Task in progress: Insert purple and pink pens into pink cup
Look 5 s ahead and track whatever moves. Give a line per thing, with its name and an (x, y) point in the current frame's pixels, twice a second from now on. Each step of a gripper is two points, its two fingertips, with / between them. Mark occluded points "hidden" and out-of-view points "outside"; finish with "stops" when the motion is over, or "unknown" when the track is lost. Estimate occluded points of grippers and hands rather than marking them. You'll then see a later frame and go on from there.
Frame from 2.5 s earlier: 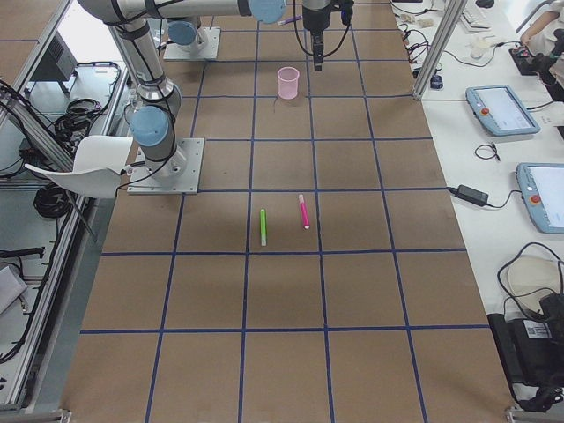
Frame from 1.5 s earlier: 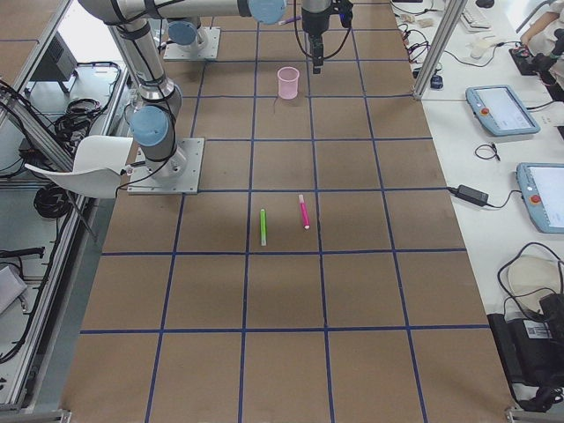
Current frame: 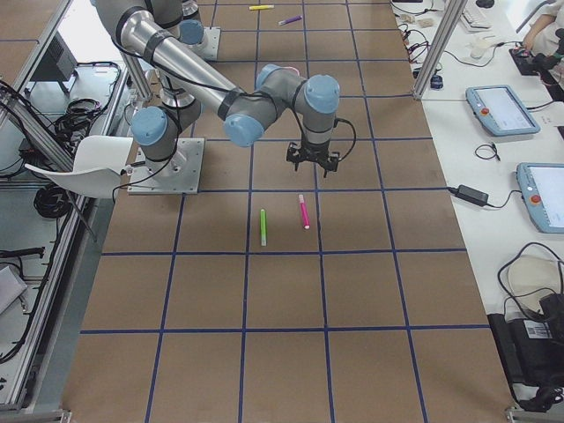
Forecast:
pink pen: (304, 211) (304, 211) (304, 211) (304, 211) (304, 211) (304, 211) (304, 211) (304, 211) (304, 212) (305, 192) (306, 152)
robot's left gripper: outside outside outside outside (292, 4)/(301, 12) (294, 11)/(302, 19) (294, 14)/(301, 21) (295, 17)/(299, 21) (295, 18)/(296, 20) (299, 9)/(300, 11) (300, 6)/(301, 7)
robot's right gripper: (297, 168)/(324, 175) (300, 202)/(325, 204) (303, 211)/(327, 207) (302, 215)/(323, 207) (302, 217)/(321, 210) (301, 219)/(319, 212) (300, 221)/(316, 215) (303, 221)/(312, 218) (303, 222)/(307, 221) (305, 222)/(310, 221) (309, 184)/(313, 184)

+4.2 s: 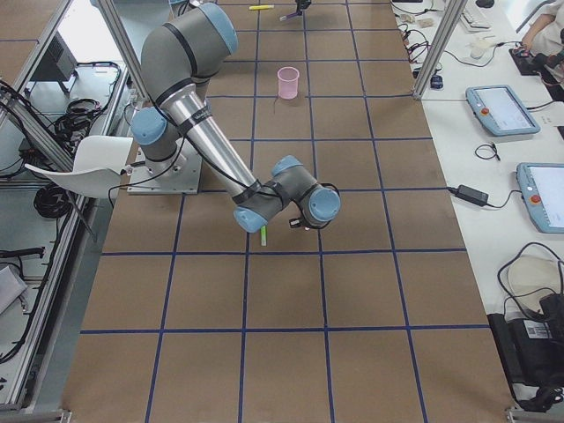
pink pen: (304, 212) (305, 172) (307, 132) (306, 100) (298, 88) (291, 76) (287, 73) (287, 77) stops
purple pen: (291, 16) hidden hidden hidden hidden hidden hidden hidden hidden hidden (324, 26)
robot's left gripper: (297, 13)/(299, 15) (300, 6)/(302, 8) (300, 5)/(301, 7) (300, 5)/(301, 7) (300, 5)/(301, 7) (300, 6)/(301, 7) (300, 6)/(301, 7) (300, 6)/(301, 8) (311, 3)/(312, 4) (331, 4)/(332, 6) (334, 23)/(336, 25)
robot's right gripper: (303, 223)/(307, 222) (307, 211)/(311, 211) (308, 152)/(313, 152) (301, 98)/(306, 99) (290, 70)/(294, 72) (285, 66)/(288, 67) (284, 68)/(288, 69) (285, 72)/(291, 73) (288, 62)/(305, 64) (300, 52)/(321, 60) (303, 50)/(317, 63)

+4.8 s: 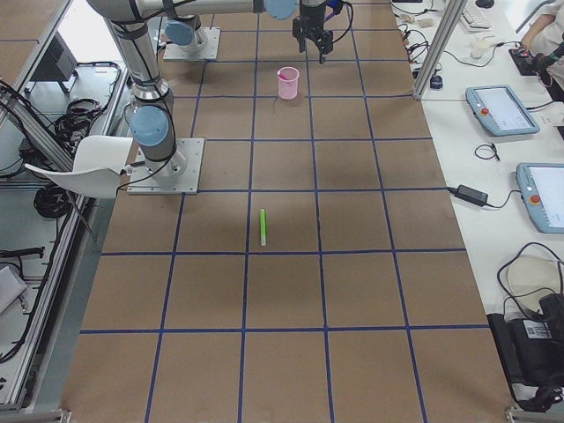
purple pen: (329, 17) (319, 38) (309, 59) (302, 64) (296, 68) (294, 72) (292, 75) stops
robot's left gripper: (335, 14)/(336, 15) (329, 35)/(331, 37) (317, 51)/(319, 52) (310, 53)/(313, 55) (303, 57)/(306, 58) (302, 59)/(305, 61) (299, 58)/(306, 62) (297, 57)/(307, 63) (300, 46)/(313, 55) (310, 16)/(318, 26) outside
robot's right gripper: (303, 52)/(321, 62) (306, 46)/(312, 62) (313, 41)/(312, 58) stops

